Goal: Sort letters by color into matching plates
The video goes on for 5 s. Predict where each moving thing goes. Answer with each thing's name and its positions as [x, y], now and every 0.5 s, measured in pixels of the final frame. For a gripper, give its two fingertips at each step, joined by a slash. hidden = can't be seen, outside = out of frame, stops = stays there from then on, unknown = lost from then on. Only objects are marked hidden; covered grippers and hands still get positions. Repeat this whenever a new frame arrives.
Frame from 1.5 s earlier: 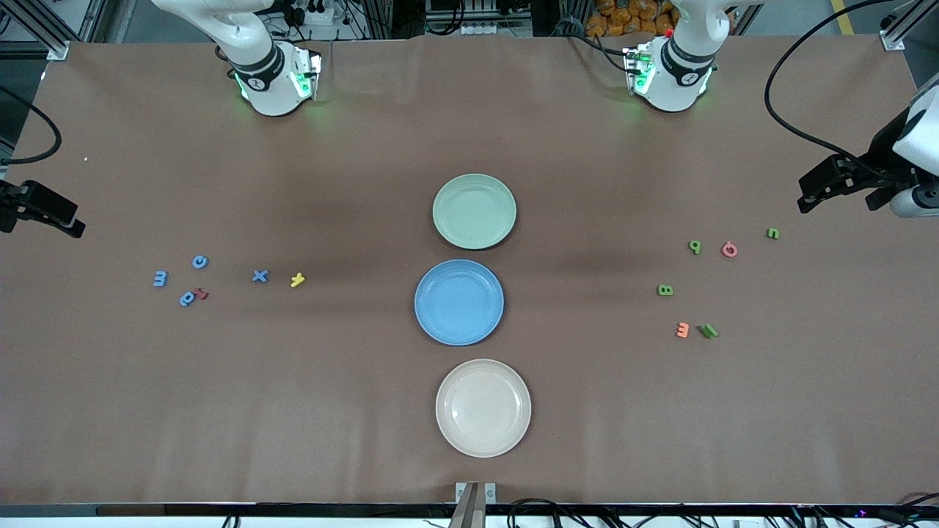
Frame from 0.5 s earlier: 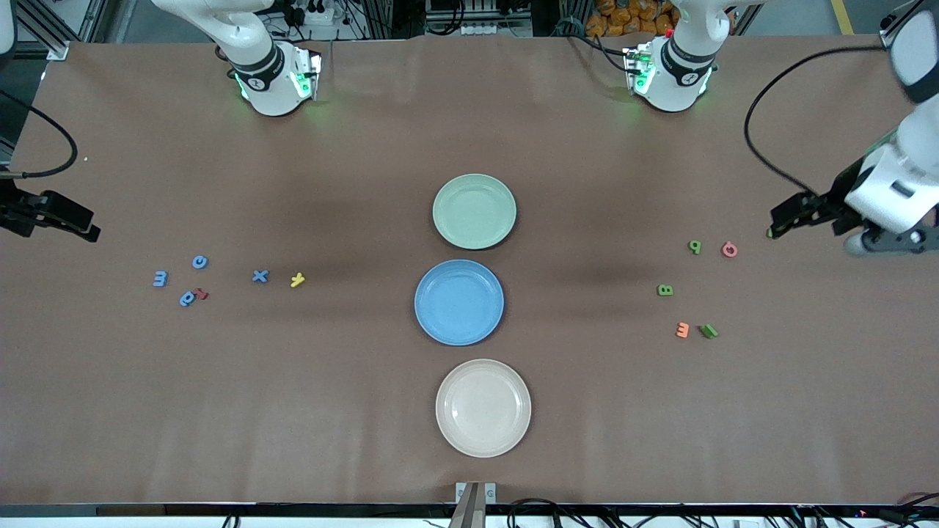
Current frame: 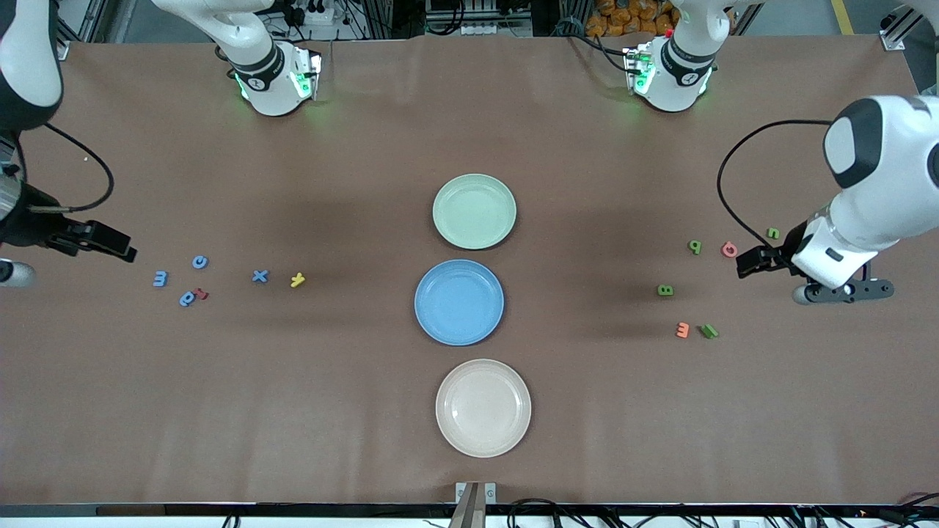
robot's left gripper: [741, 275]/[789, 272] [719, 313]/[759, 303] [710, 333]/[744, 316] [705, 334]/[734, 317] [699, 331]/[725, 316] [697, 335]/[720, 322] [700, 337]/[717, 327] [705, 333]/[709, 331] [687, 339]/[691, 337] [637, 323]/[641, 322] [553, 287]/[557, 287]
robot's right gripper: [83, 252]/[134, 257] [146, 270]/[188, 276] [193, 267]/[230, 276] [216, 273]/[250, 281] [225, 277]/[259, 285] [234, 274]/[267, 282] [245, 272]/[270, 277] [251, 275]/[263, 277] [245, 273]/[258, 275] [273, 280]/[287, 282] [342, 280]/[356, 282]

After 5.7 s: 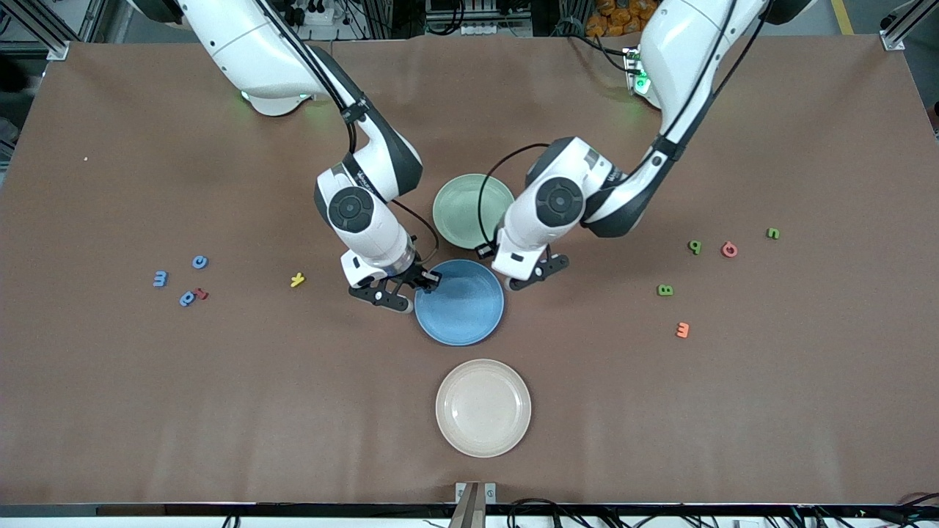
robot's left gripper: [493, 252]/[497, 250] [479, 228]/[482, 226] [471, 233]/[489, 221] [500, 265]/[534, 244] [596, 294]/[638, 281] [669, 312]/[714, 303] [677, 308]/[719, 301] [652, 294]/[691, 290] [649, 284]/[686, 279] [652, 280]/[689, 279] [657, 283]/[694, 282]
robot's right gripper: [416, 285]/[429, 288] [420, 290]/[438, 299] [401, 288]/[435, 303] [306, 303]/[344, 315] [217, 296]/[255, 306] [172, 286]/[207, 298] [179, 274]/[212, 285] [177, 263]/[210, 273] [176, 262]/[209, 270] [178, 258]/[211, 265] [189, 256]/[212, 260]

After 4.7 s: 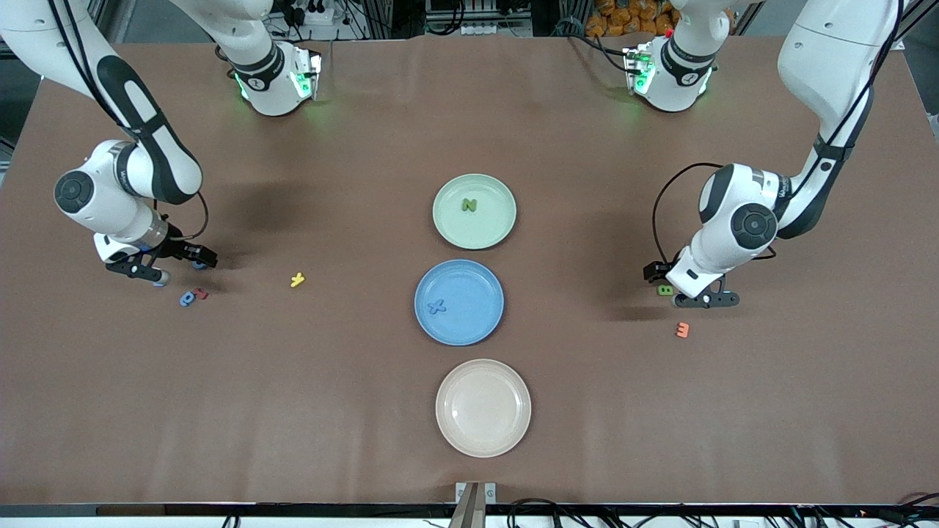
blue letter G: [200, 263] [200, 263] [200, 263] [200, 263] [198, 266] [222, 288] [310, 298] [387, 308] [444, 301] [458, 302] [458, 302]
robot's left gripper: [652, 280]/[689, 279] [657, 287]/[694, 286] [652, 294]/[687, 294] [653, 296]/[686, 295] [647, 293]/[678, 292] [656, 294]/[670, 293] [657, 295]/[672, 294] [623, 285]/[637, 284] [576, 257]/[590, 253] [541, 234]/[554, 229] [491, 217]/[502, 211]
robot's right gripper: [182, 256]/[213, 263] [188, 256]/[211, 260] [191, 256]/[211, 259] [195, 257]/[208, 259] [195, 260]/[207, 262] [209, 278]/[222, 281] [304, 290]/[317, 293] [382, 300]/[395, 304] [437, 292]/[450, 296] [424, 291]/[458, 300] [339, 313]/[377, 318]

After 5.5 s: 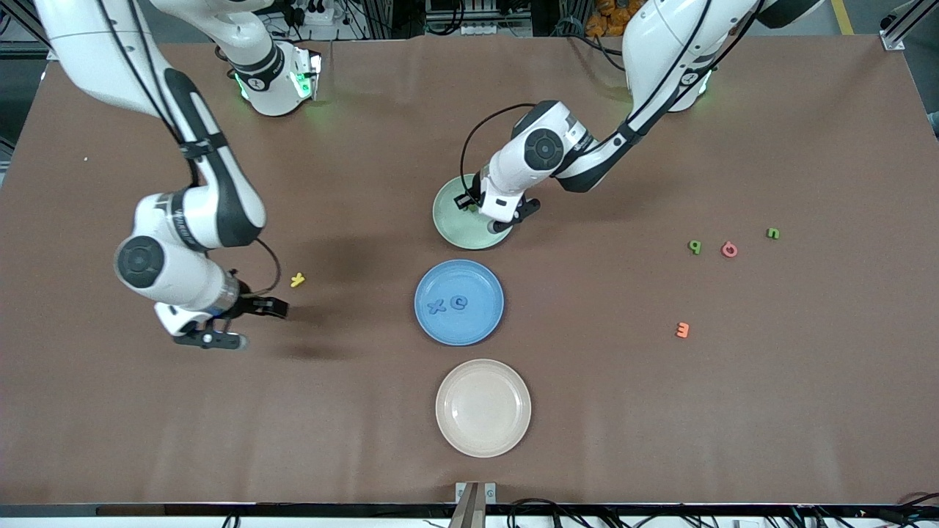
blue letter E: hidden hidden [160, 279] [160, 279] [160, 279] [160, 279] [162, 280] [158, 283] [166, 290] [226, 311] [311, 313]
robot's left gripper: [460, 204]/[471, 198] [456, 213]/[481, 201] [489, 245]/[521, 229] [571, 265]/[610, 257] [634, 261]/[677, 259] [660, 248]/[703, 250] [671, 245]/[713, 249] [703, 237]/[743, 243] [727, 221]/[765, 232] [749, 208]/[787, 218] [753, 213]/[789, 220]
robot's right gripper: [241, 310]/[280, 314] [167, 295]/[206, 297] [132, 284]/[171, 282] [125, 281]/[163, 277] [137, 277]/[174, 273] [142, 275]/[176, 272] [158, 276]/[169, 275] [157, 277]/[168, 276] [156, 282]/[166, 282] [225, 305]/[234, 308] [311, 303]/[320, 307]

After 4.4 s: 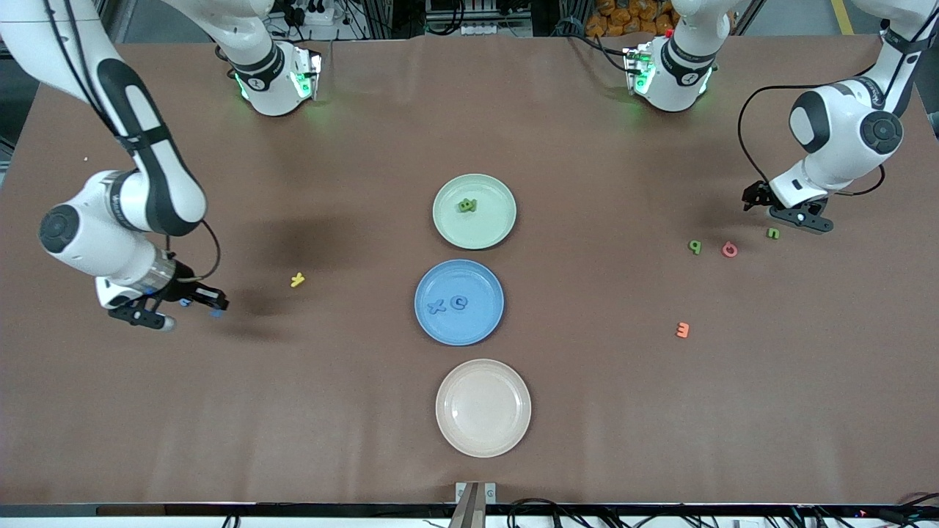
blue letter E: [217, 311] [302, 314] [382, 310] [435, 310] [442, 319] [443, 327] stops
robot's left gripper: [748, 209]/[785, 219] [752, 212]/[788, 219] [759, 224]/[784, 228] [763, 223]/[786, 228] [768, 224]/[788, 228] [770, 231]/[791, 236] [767, 233]/[787, 237] [773, 236]/[783, 238] [744, 249]/[754, 253] [687, 253]/[697, 257] [592, 228]/[603, 231]
robot's right gripper: [216, 303]/[225, 306] [302, 304]/[311, 308] [389, 302]/[398, 307] [433, 298]/[443, 302] [427, 294]/[453, 307] [373, 308]/[408, 321] [263, 319]/[298, 334] [181, 315]/[209, 340] [148, 298]/[168, 329] [158, 293]/[176, 323] [168, 288]/[185, 316]

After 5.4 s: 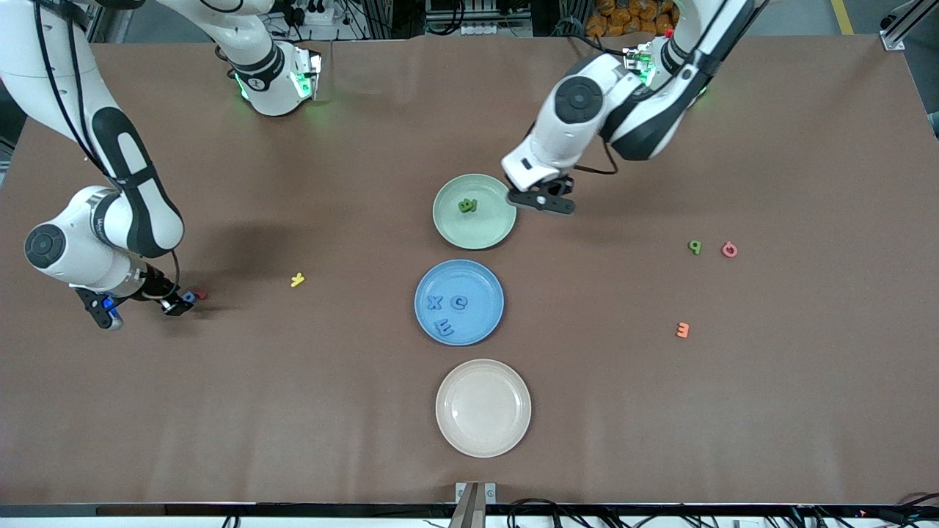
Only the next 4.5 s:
robot's left gripper: [526, 196]/[537, 199] [481, 186]/[491, 189] [467, 196]/[477, 199] [459, 196]/[469, 198] [462, 202]/[471, 204] [448, 203]/[475, 208] [459, 218]/[497, 221] [526, 250]/[568, 244] [604, 271]/[646, 270] [635, 268]/[676, 271]
robot's right gripper: [176, 290]/[188, 307] [176, 293]/[186, 305] [179, 294]/[188, 306] [181, 297]/[187, 304] [174, 311]/[183, 315] [221, 322]/[231, 324] [306, 319]/[317, 318] [385, 305]/[396, 303] [437, 285]/[448, 283] [434, 292]/[455, 290]

